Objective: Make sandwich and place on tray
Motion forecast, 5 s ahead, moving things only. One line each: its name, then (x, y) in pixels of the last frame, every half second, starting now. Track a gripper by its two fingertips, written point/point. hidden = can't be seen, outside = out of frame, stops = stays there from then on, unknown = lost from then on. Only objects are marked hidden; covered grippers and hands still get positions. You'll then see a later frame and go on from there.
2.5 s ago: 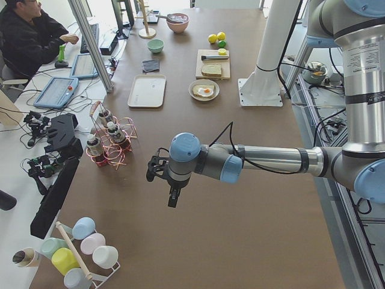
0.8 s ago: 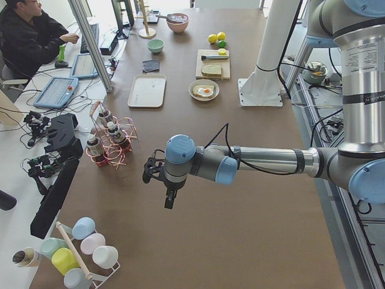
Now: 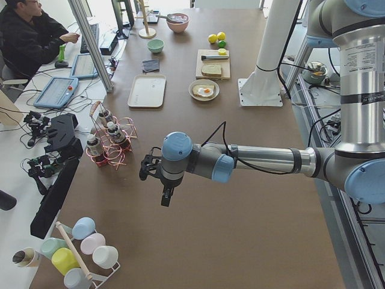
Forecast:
robot's left gripper: (166, 202)/(172, 181) (166, 202)/(172, 181) (166, 202)/(172, 181) (166, 201)/(172, 181) (166, 202)/(172, 181) (167, 202)/(172, 181) (166, 202)/(172, 181) (165, 196)/(172, 176) (164, 171)/(170, 153) (175, 135)/(178, 116) (183, 121)/(184, 102)
robot's right gripper: (192, 9)/(192, 5) (192, 9)/(192, 5) (192, 9)/(192, 5) (193, 9)/(192, 5) (193, 9)/(193, 5) (193, 9)/(193, 5) (193, 9)/(193, 5) (192, 9)/(191, 5) (191, 12)/(189, 10) (190, 13)/(188, 13) (190, 14)/(188, 14)

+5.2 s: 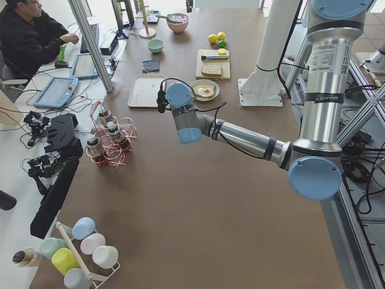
robot's left gripper: (186, 116)/(186, 98) (191, 105)/(189, 86) (190, 102)/(188, 84) (181, 109)/(182, 91) (170, 116)/(172, 99) (162, 123)/(167, 106) (164, 122)/(167, 105) (183, 106)/(181, 90) (196, 92)/(192, 76) (199, 86)/(195, 70) (200, 85)/(196, 69)
robot's right gripper: (190, 14)/(188, 15) (187, 16)/(184, 17) (182, 19)/(178, 20) (182, 21)/(178, 22) (178, 27)/(174, 27) (177, 34)/(174, 35) (179, 39)/(177, 40) (179, 38)/(178, 40) (184, 43)/(185, 45) (196, 52)/(197, 53) (208, 58)/(208, 58)

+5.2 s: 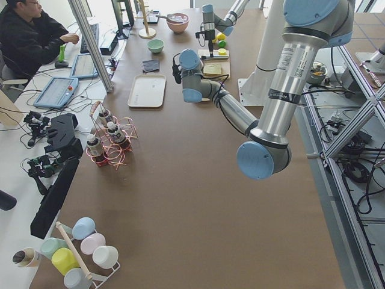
plain bread slice: (211, 70) (211, 70) (211, 70) (211, 70) (210, 69) (208, 69) (207, 68) (206, 72) (205, 78) (204, 83) (203, 85)
robot's right gripper: (211, 59)/(211, 59) (214, 64)/(213, 63) (213, 65)/(212, 65) (212, 67)/(211, 67) (210, 67)/(210, 67) (208, 62)/(208, 62) (205, 61)/(205, 61) (207, 71)/(207, 72) (205, 81)/(205, 81) (202, 83)/(202, 83) (199, 77)/(199, 78)

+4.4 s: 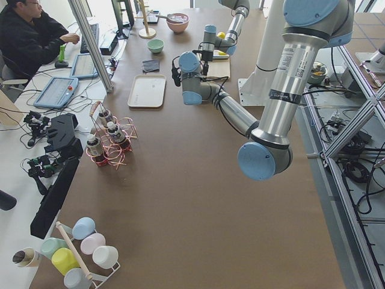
robot's left gripper: (199, 87)/(196, 72) (199, 88)/(195, 72) (198, 90)/(195, 74) (204, 96)/(202, 81) (211, 100)/(210, 87) (208, 103)/(207, 93) (204, 103)/(203, 94) (203, 103)/(202, 97) (205, 103)/(205, 98) (205, 101)/(205, 101) (205, 99)/(205, 99)
robot's right gripper: (203, 83)/(203, 83) (199, 79)/(200, 79) (197, 66)/(197, 68) (194, 49)/(195, 52) (193, 42)/(194, 45) stops

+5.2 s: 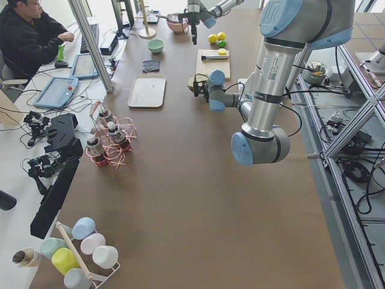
plain bread slice: (200, 81) (185, 80) (170, 79) (157, 83) (143, 86) stops
round cream plate: (202, 84) (187, 83) (173, 82) (160, 85) (146, 88) stops
bread slice with fried egg: (202, 84) (187, 83) (173, 82) (159, 86) (145, 89) stops
robot's left gripper: (204, 98)/(204, 97) (194, 95)/(194, 94) (180, 91)/(180, 91) (163, 95)/(163, 95) (155, 97)/(155, 97) (155, 98)/(155, 98) (157, 98)/(157, 97) (158, 100)/(155, 95) (161, 99)/(154, 88) (167, 95)/(160, 83) (175, 86)/(168, 73)
robot's right gripper: (193, 43)/(194, 46) (189, 41)/(190, 44) (181, 41)/(183, 43) (177, 39)/(180, 42) (174, 39)/(177, 41) (173, 39)/(176, 41) (173, 39)/(175, 41) (172, 38)/(175, 41) (172, 37)/(175, 40) (172, 35)/(175, 38) (171, 29)/(174, 32)

